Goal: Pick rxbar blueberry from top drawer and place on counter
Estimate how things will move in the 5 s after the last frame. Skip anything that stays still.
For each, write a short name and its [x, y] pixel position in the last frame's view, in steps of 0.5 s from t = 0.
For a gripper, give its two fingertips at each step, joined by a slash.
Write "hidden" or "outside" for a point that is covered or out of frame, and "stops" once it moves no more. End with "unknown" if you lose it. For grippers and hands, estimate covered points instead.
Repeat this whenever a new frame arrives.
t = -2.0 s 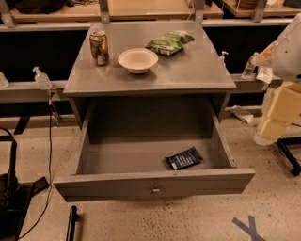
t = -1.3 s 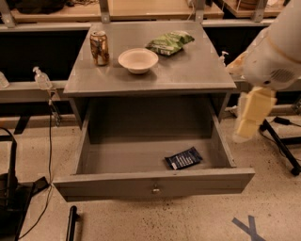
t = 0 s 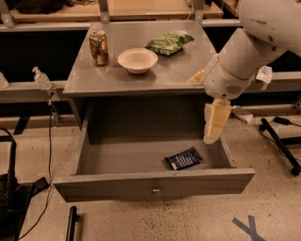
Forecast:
dark blue rxbar blueberry: [184, 159] [184, 159] [184, 159] [184, 159] [184, 159] [184, 161] [184, 163] [185, 164] [185, 165] [182, 159] [181, 158]
grey drawer with metal knob: [153, 146] [153, 146] [153, 146] [153, 146] [153, 146] [154, 148] [154, 151] [154, 152] stops
robot gripper with yellow fingers: [189, 81]/[208, 141] [188, 96]/[210, 149] [187, 106]/[207, 154] [183, 116]/[205, 160] [179, 126]/[203, 166] [176, 134]/[201, 170] [173, 142]/[200, 175] [171, 144]/[195, 176] [169, 147]/[189, 176] [170, 149]/[182, 168] [171, 150]/[179, 166]

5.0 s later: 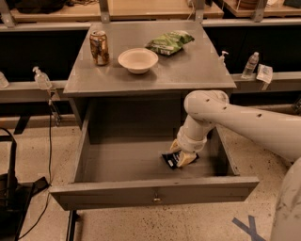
dark blue rxbar blueberry: [181, 158] [188, 149] [193, 133] [198, 116] [199, 103] [199, 92] [199, 81] [202, 82] stops
robot gripper with yellow fingers: [171, 150]/[179, 166] [178, 142]/[185, 158] [183, 126]/[190, 142] [188, 109]/[195, 125] [190, 95]/[197, 112] [191, 83]/[198, 101] [192, 71]/[198, 90] [193, 73]/[199, 91] [194, 74]/[199, 92] [194, 75]/[201, 95] [194, 74]/[203, 102]

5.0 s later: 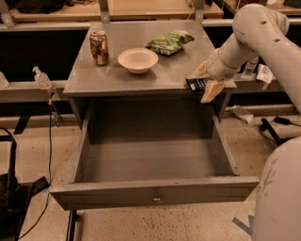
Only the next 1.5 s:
robot gripper with yellow fingers: [194, 74]/[203, 102] [188, 63]/[208, 107] [191, 56]/[211, 104] [195, 51]/[214, 102]

